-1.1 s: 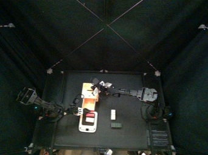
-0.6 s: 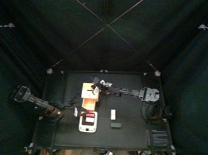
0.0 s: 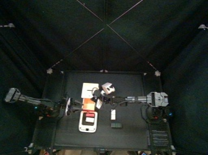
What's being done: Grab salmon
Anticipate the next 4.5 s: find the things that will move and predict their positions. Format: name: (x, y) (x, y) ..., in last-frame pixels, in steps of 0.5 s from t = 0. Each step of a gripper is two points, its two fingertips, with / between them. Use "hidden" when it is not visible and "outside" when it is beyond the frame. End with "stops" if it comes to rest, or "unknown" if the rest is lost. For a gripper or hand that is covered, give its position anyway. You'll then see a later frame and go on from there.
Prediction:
robot's right gripper: (91, 99)/(91, 99) (92, 116)/(92, 115) (92, 121)/(93, 115) stops

